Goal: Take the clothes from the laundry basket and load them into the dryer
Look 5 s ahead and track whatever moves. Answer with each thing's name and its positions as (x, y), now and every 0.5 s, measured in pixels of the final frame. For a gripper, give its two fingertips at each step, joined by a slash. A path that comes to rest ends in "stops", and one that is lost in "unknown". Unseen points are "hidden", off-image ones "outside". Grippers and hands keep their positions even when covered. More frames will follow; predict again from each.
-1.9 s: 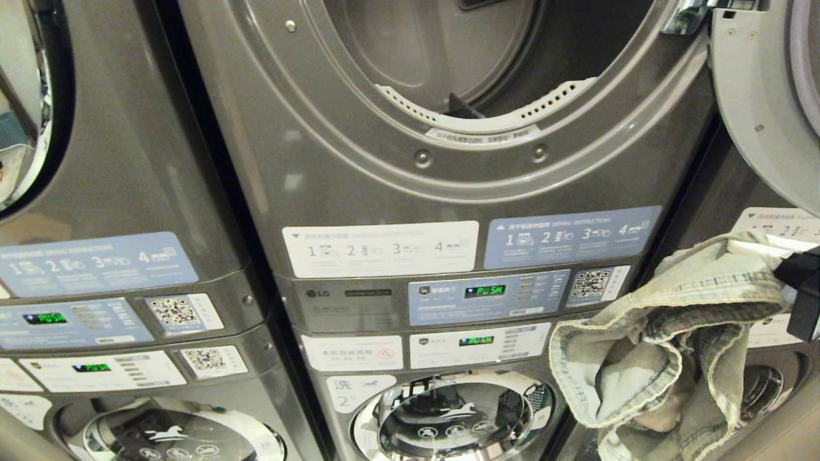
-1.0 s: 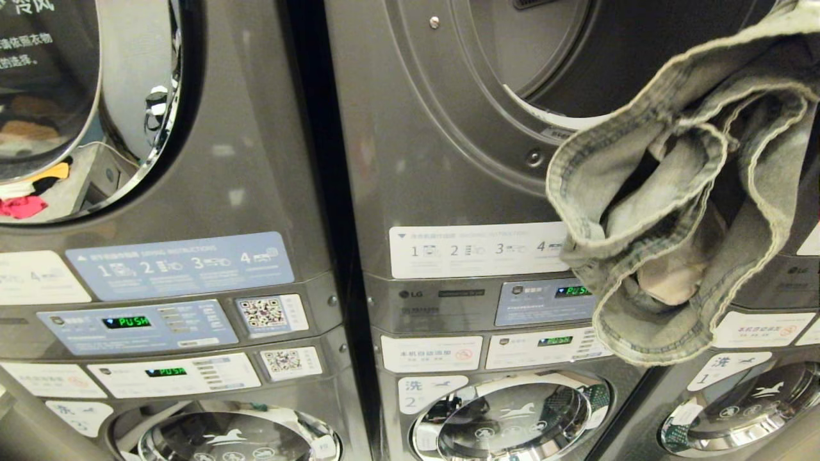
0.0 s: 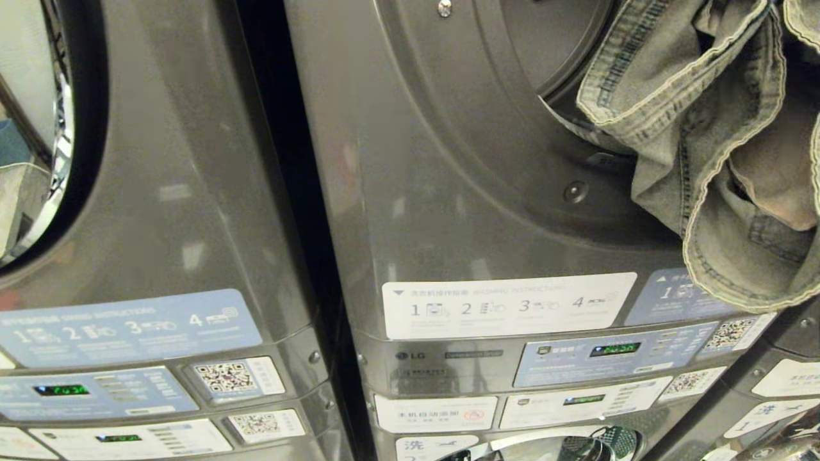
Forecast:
faded grey denim garment: (724, 122) (730, 74) (711, 77) (672, 97) (666, 100) (666, 102) (666, 117) (686, 125) stops

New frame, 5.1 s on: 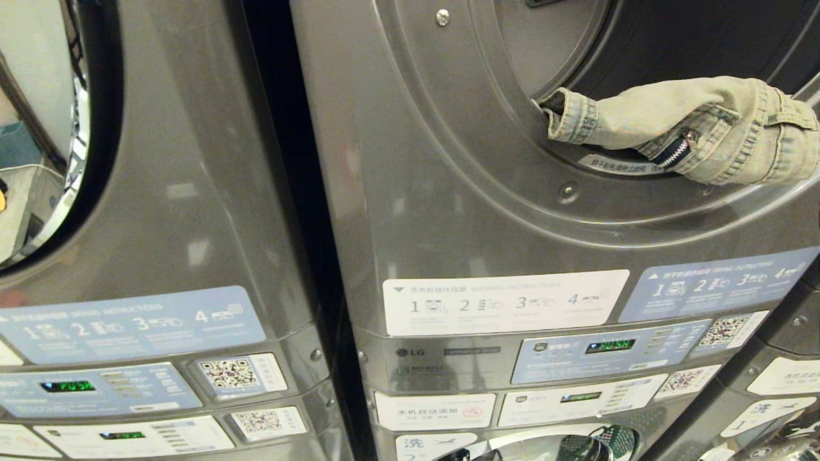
faded grey denim garment: (692, 128) (692, 128) (692, 128) (683, 123) (660, 98) (629, 74) (614, 95) (623, 122) stops
robot's right gripper: outside (806, 98)/outside (744, 107)/outside (730, 123)/(768, 130) (751, 37)/(756, 39) (670, 2)/(675, 2) (647, 29)/(657, 27) (619, 42)/(675, 29) (601, 21)/(668, 14) (659, 55)/(663, 55) (711, 124)/(714, 123)

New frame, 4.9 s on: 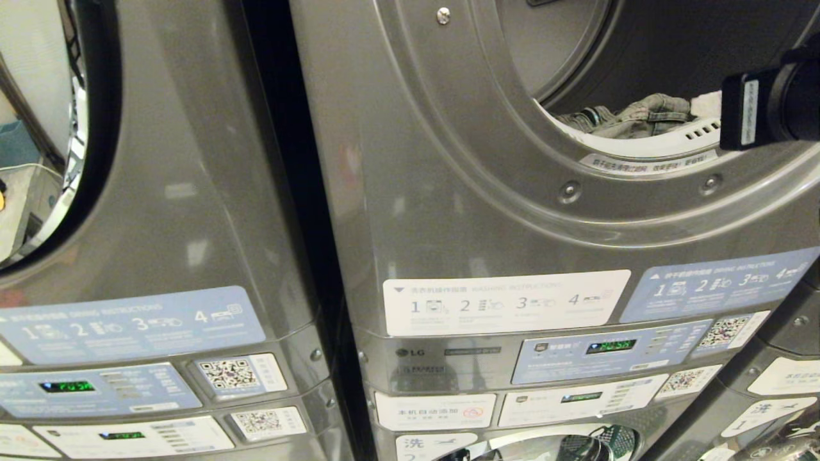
faded grey denim garment: (625, 120) (625, 120) (625, 120) (625, 120) (625, 120) (625, 120) (625, 120) (619, 122) (552, 122) (487, 123) (470, 118)
robot's right gripper: (697, 97)/(701, 97) (771, 182)/(775, 180) (787, 438)/(790, 436) outside outside outside stops

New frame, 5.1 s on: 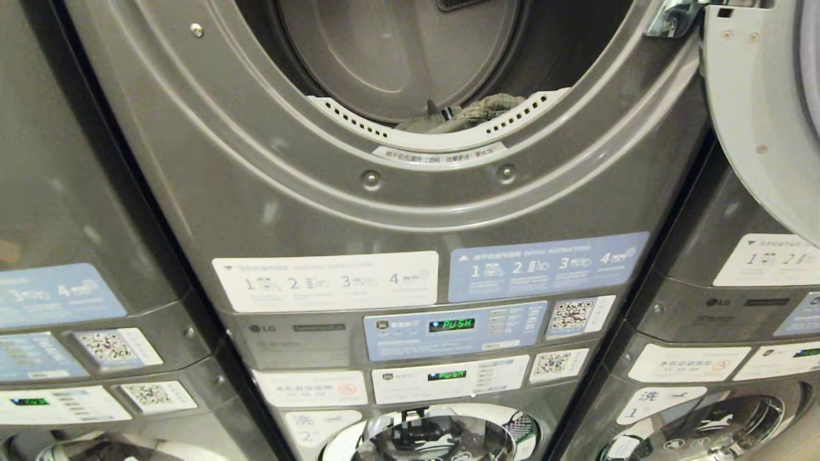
faded grey denim garment: (469, 117) (466, 103) stops
round dryer door: (776, 105) (755, 91) (750, 87) stops

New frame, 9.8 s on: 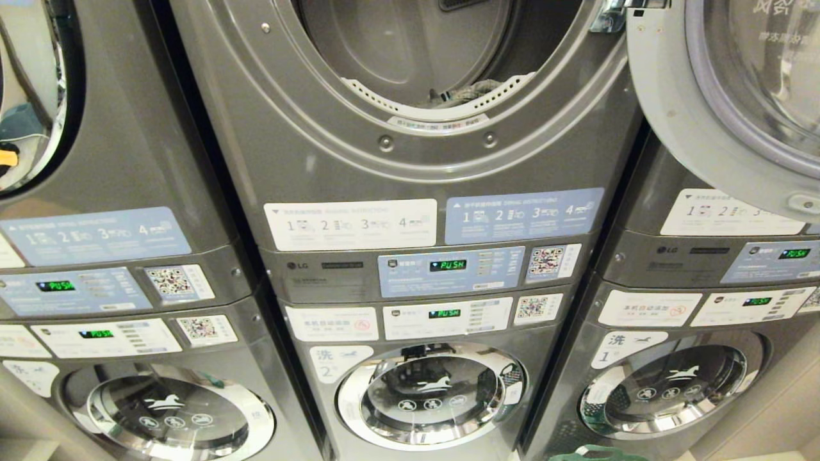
round dryer door: (743, 88) (734, 81) (725, 74) stops

